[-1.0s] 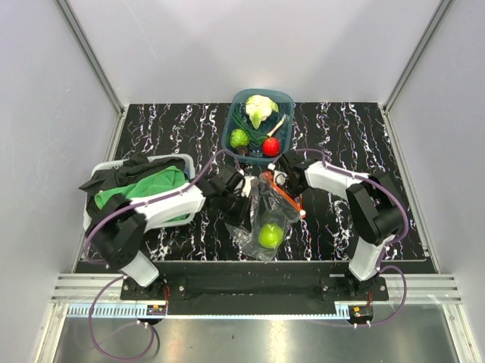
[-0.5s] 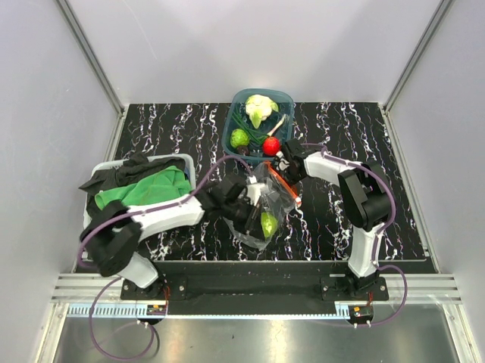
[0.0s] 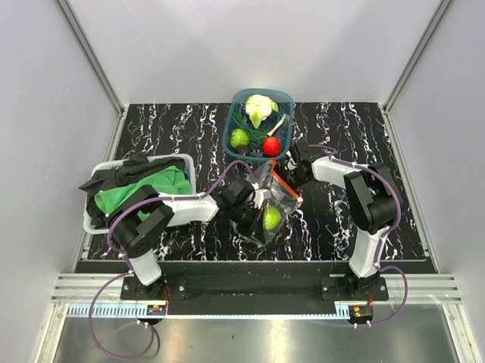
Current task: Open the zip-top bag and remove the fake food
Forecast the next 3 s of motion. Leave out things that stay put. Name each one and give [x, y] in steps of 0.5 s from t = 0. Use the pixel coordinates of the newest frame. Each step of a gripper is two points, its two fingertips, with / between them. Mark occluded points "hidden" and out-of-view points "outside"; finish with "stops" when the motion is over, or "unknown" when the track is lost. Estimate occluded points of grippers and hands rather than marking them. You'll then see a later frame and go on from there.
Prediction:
green fake pear: [271, 217] [271, 214] [271, 212] [277, 199] [291, 174] [292, 135] [282, 123]
robot's left gripper: [264, 241]/[264, 241] [255, 215]/[255, 215] [253, 216]/[253, 216] [249, 221]/[250, 221] [249, 219]/[249, 219] [239, 212]/[246, 214] [229, 190]/[247, 199]
robot's right gripper: [259, 197]/[276, 208] [258, 212]/[277, 221] [260, 211]/[279, 218] [265, 205]/[282, 209] [282, 174]/[300, 178] [281, 129]/[300, 133] [268, 117]/[288, 123]

